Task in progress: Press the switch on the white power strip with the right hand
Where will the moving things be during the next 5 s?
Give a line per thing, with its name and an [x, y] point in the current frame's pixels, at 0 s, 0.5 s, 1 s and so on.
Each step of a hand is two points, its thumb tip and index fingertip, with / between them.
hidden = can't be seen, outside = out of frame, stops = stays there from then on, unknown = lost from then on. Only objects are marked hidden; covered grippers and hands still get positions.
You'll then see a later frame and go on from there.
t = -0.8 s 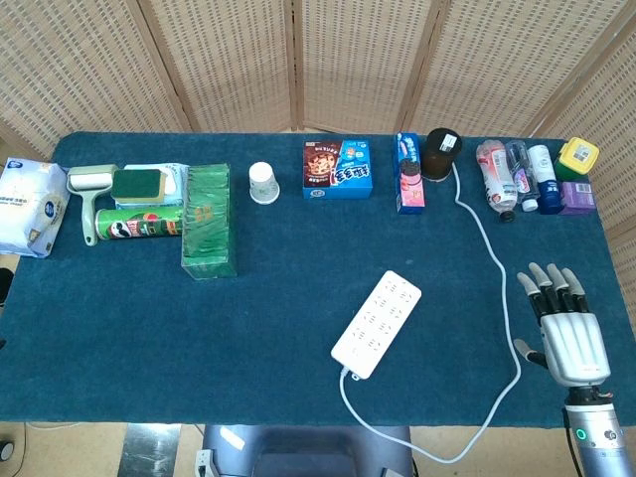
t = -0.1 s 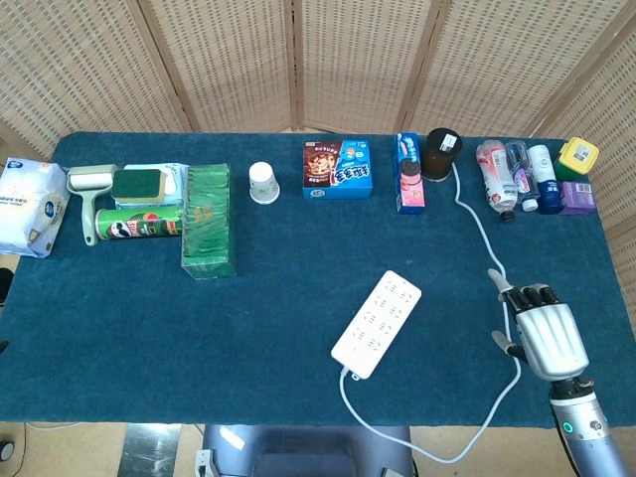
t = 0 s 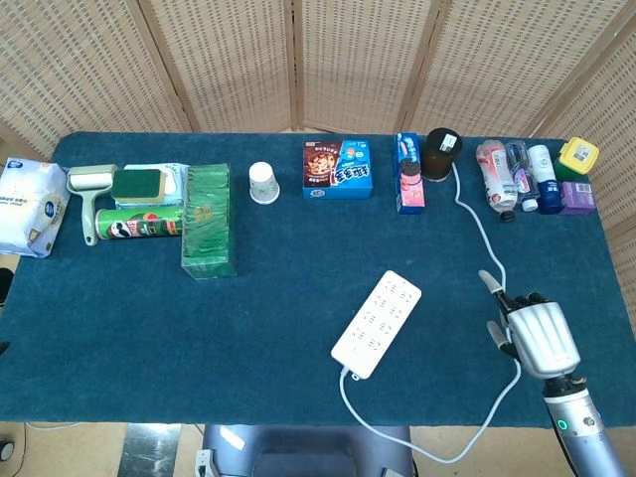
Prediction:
silver five-fingered robot hand: [489, 323]/[480, 271] [444, 336]/[420, 304] [408, 353]/[384, 330] [383, 363]/[358, 345] [377, 365]/[354, 349] [376, 365]/[356, 350] [374, 363]/[354, 348] [373, 365]/[355, 350] [374, 366]/[354, 351] [376, 354]/[354, 336] [415, 337]/[392, 296]

